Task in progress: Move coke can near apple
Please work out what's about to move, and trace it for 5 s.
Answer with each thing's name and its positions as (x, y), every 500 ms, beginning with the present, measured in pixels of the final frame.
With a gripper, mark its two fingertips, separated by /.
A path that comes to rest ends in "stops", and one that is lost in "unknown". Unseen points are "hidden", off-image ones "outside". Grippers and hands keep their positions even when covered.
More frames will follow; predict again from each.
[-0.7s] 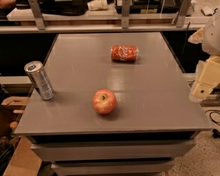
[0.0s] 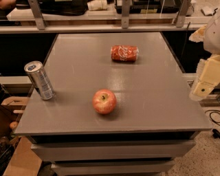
robot gripper: (196, 98)/(190, 39) (183, 81)/(175, 27) (171, 64)/(159, 15) (168, 63)/(158, 14) (152, 59)/(143, 11) (138, 57)/(131, 11) (128, 58)/(124, 15) (121, 61)/(119, 21) (119, 64)/(118, 26) (119, 67)/(119, 31) (121, 66)/(121, 40)

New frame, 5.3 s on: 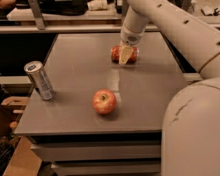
red Coca-Cola can: (125, 54) (124, 52) (123, 50) (121, 49) (120, 58) (120, 67) (121, 75) (121, 81) (122, 82) (122, 81) (121, 79)
robot gripper: (122, 64)/(122, 48) (122, 61)/(120, 45) (122, 58)/(119, 42) (121, 57)/(115, 41) (122, 66)/(113, 49) (123, 76)/(112, 59) (125, 83)/(112, 67) (126, 89)/(113, 73) (125, 90)/(113, 74) (125, 90)/(113, 73) (124, 89)/(112, 71)

